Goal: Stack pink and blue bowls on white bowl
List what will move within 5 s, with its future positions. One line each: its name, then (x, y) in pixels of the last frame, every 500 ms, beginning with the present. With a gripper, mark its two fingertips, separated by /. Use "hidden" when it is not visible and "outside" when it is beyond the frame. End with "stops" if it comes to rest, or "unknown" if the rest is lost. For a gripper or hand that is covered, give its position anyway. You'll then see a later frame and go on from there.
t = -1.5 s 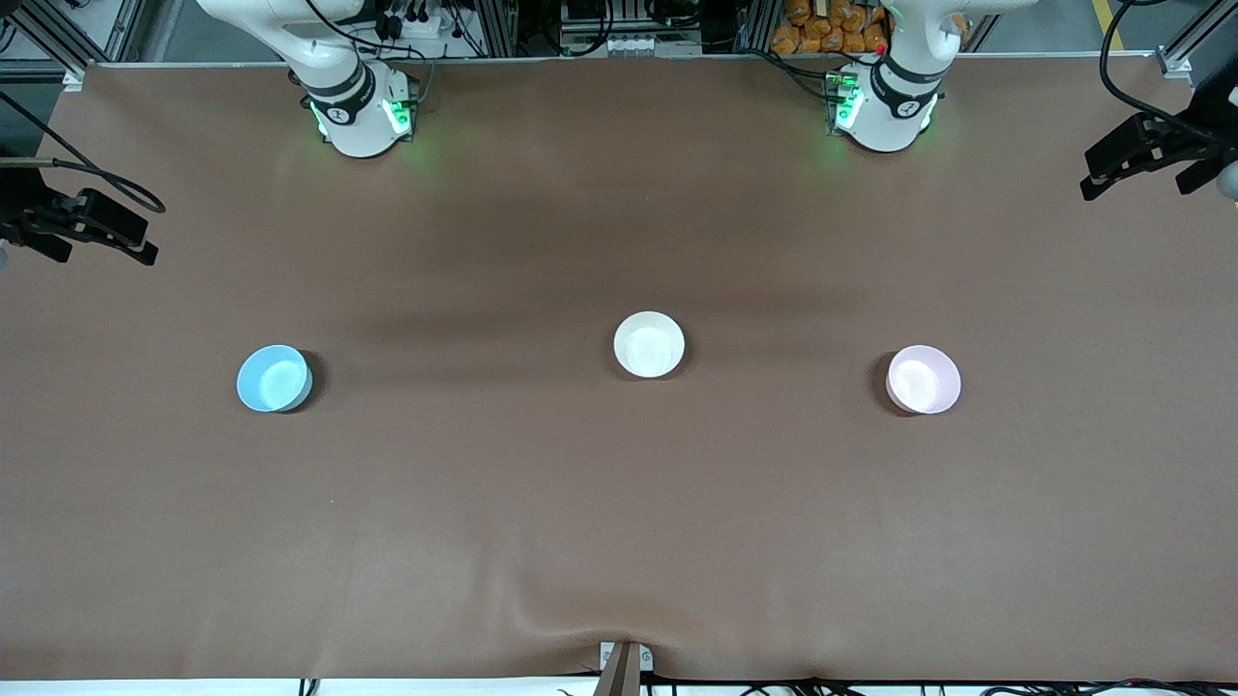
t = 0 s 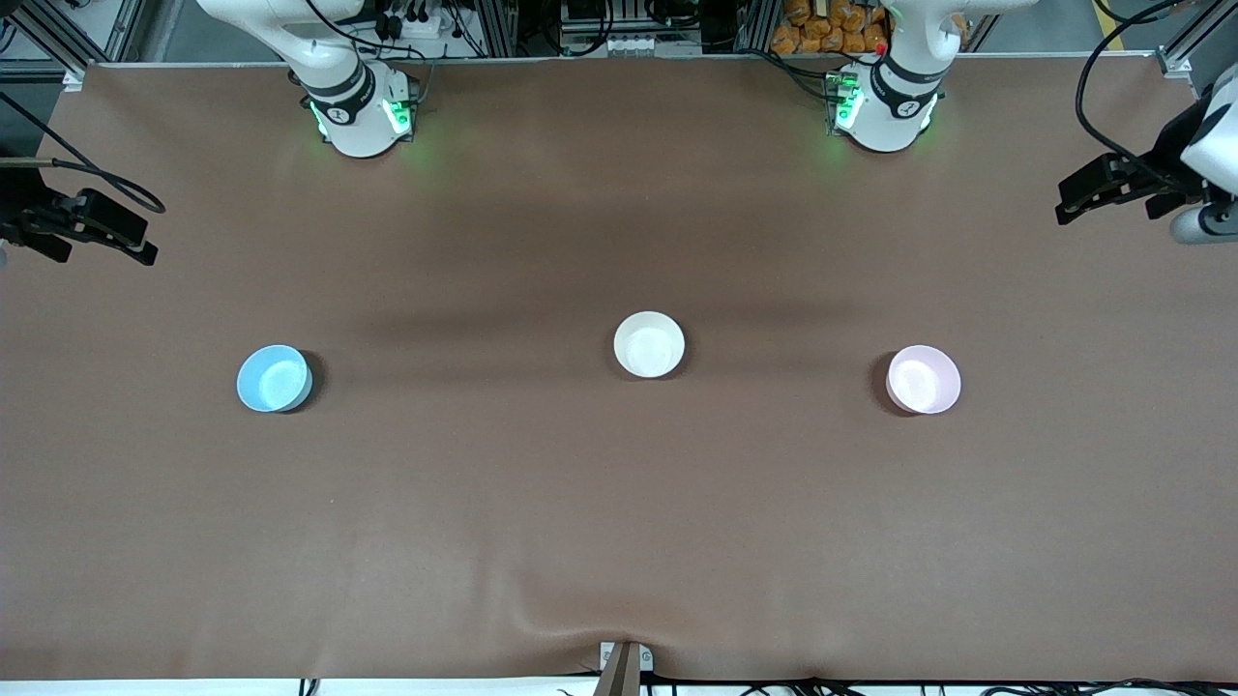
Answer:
robot's left gripper: (1062, 218)/(1144, 212) (1044, 241)/(1123, 235) (1023, 263)/(1098, 258) (1003, 281)/(1074, 277) (999, 297)/(1066, 292) (983, 323)/(1046, 317) (971, 342)/(1030, 335) (957, 364)/(1011, 357) (950, 372)/(1001, 364) (935, 374)/(984, 366) (933, 374)/(975, 367)

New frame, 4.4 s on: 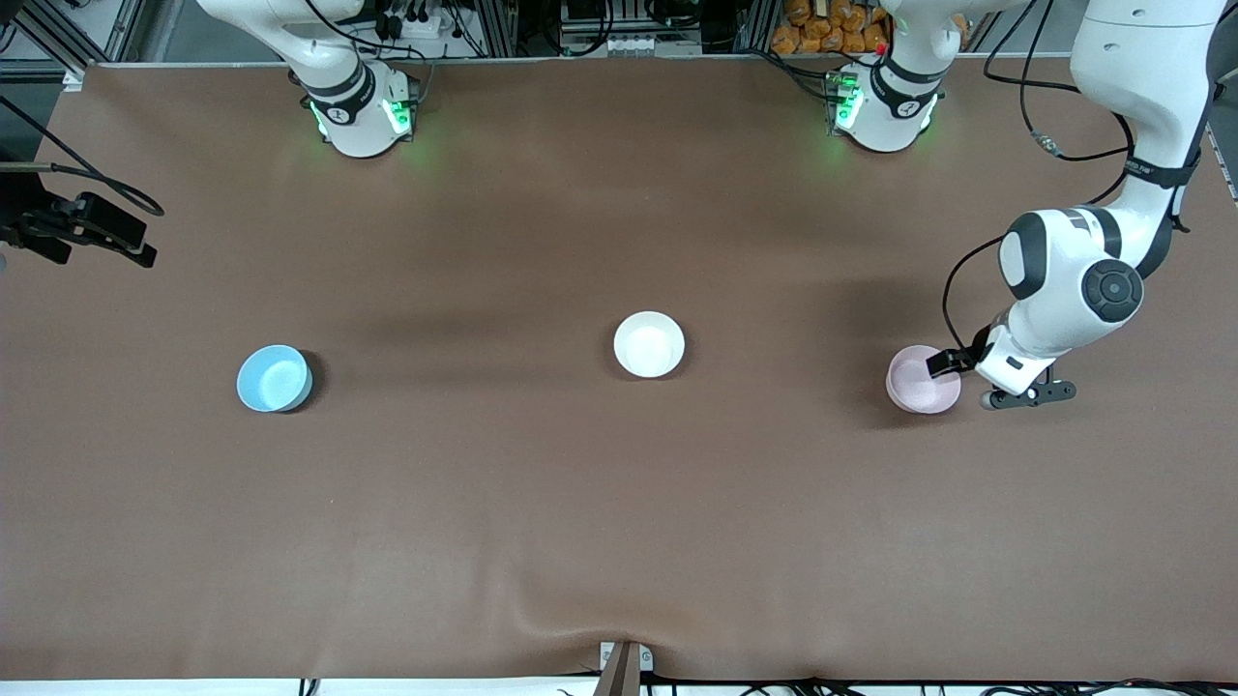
pink bowl: (923, 381) (923, 381) (925, 380) (917, 377) (842, 360) (773, 346) (709, 336) (652, 327) (650, 332) stops
robot's left gripper: (936, 374)/(985, 366) (933, 374)/(978, 367) (947, 373)/(957, 372) (956, 376)/(958, 376) (887, 361)/(889, 361) (790, 332)/(791, 331) (695, 308)/(696, 307) (682, 323)/(683, 323) (680, 326)/(681, 326) (675, 329)/(686, 327) (699, 356)/(745, 341)
robot's right gripper: (71, 256)/(149, 259) (71, 256)/(149, 259) (71, 256)/(149, 259) (71, 256)/(149, 259) (71, 256)/(149, 259) (70, 256)/(149, 259) (68, 255)/(146, 259) (68, 256)/(146, 259) (69, 258)/(148, 261) (66, 259)/(144, 263) (57, 274)/(132, 283)

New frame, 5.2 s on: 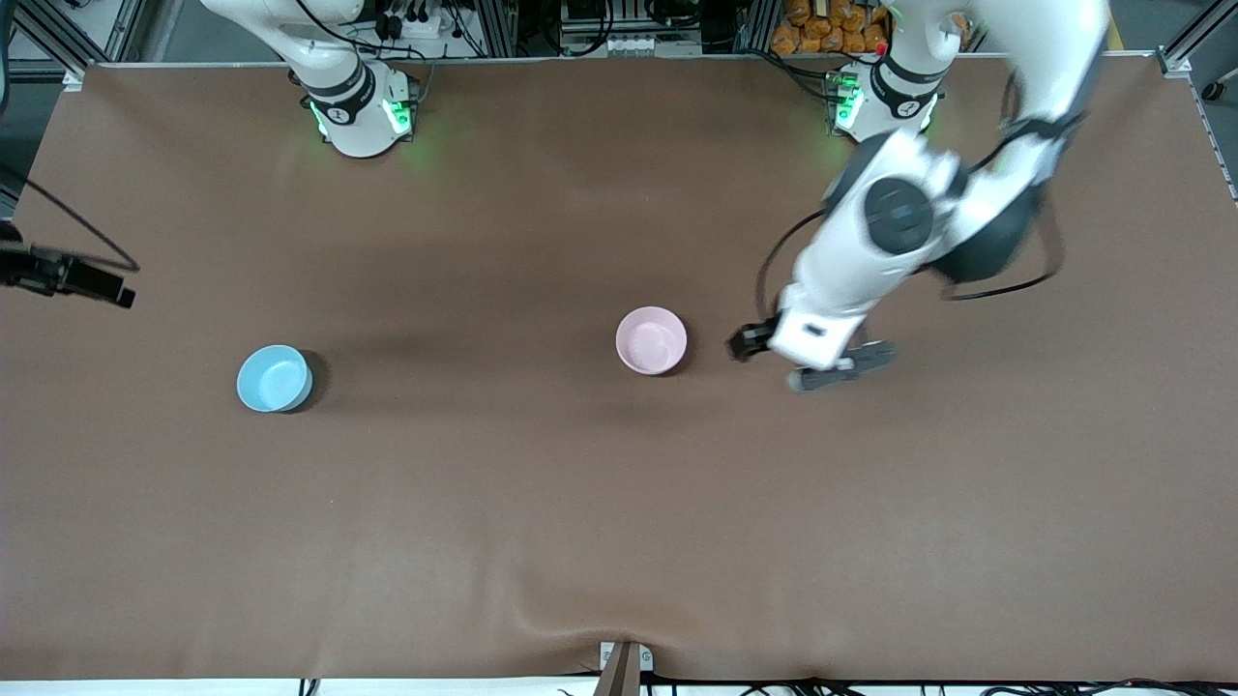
blue bowl: (275, 379) (275, 379) (275, 379) (275, 379) (275, 379) (275, 382) (321, 394) (376, 408) (493, 397) (585, 376) (635, 340)
robot's left gripper: (745, 355)/(801, 336) (874, 328)/(942, 307) (962, 310)/(1036, 290) (1040, 263)/(1122, 251) (1068, 218)/(1150, 211) (1063, 210)/(1146, 203) stops
robot's right gripper: (56, 290)/(127, 301) (85, 330)/(144, 341) (146, 347)/(198, 353) (195, 361)/(228, 364) (214, 376)/(244, 379) (240, 382)/(240, 382) (250, 385)/(251, 385) (345, 394)/(346, 395) (474, 387)/(475, 388) (557, 358)/(558, 358) (604, 321)/(605, 322)

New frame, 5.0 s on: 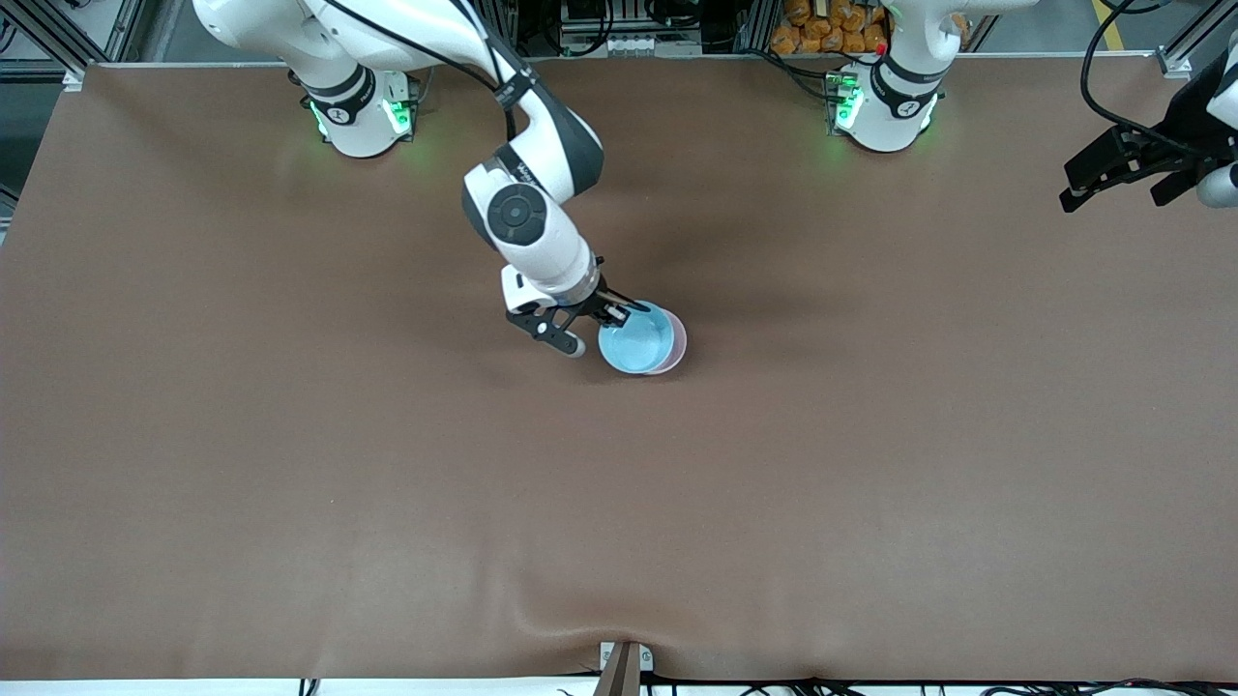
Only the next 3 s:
robot's left gripper: (1067, 206)/(1151, 199) (1067, 205)/(1151, 198) (1068, 202)/(1151, 194) (1071, 195)/(1155, 188) (1069, 184)/(1154, 177) stops
robot's right gripper: (605, 321)/(606, 321) (613, 318)/(614, 319) (609, 321)/(620, 327) (581, 319)/(623, 347) (425, 397)/(468, 433) (262, 394)/(313, 418) (141, 350)/(207, 364)

